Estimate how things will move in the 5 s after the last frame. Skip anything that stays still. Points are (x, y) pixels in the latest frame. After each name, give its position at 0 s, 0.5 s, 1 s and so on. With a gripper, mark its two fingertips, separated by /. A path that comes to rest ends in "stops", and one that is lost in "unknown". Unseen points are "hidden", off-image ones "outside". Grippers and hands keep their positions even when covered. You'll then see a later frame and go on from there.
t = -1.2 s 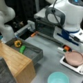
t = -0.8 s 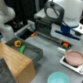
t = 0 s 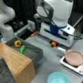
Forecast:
orange toy carrot: (54, 43) (45, 45) (40, 48) (35, 51) (31, 52) (28, 53) (29, 53) (30, 53) stops
gripper: (56, 46)/(51, 44) (47, 47)/(43, 45) (44, 48)/(39, 46) (38, 53)/(34, 51) (32, 56)/(28, 53) (30, 53)/(26, 51) (31, 53)/(26, 51) (34, 54)/(25, 50) (38, 50)/(31, 44) (44, 44)/(42, 38) (46, 42)/(49, 36)

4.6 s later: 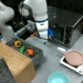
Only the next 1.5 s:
gripper: (45, 44)/(44, 37) (47, 42)/(50, 35) (47, 41)/(53, 35) (47, 41)/(53, 35)

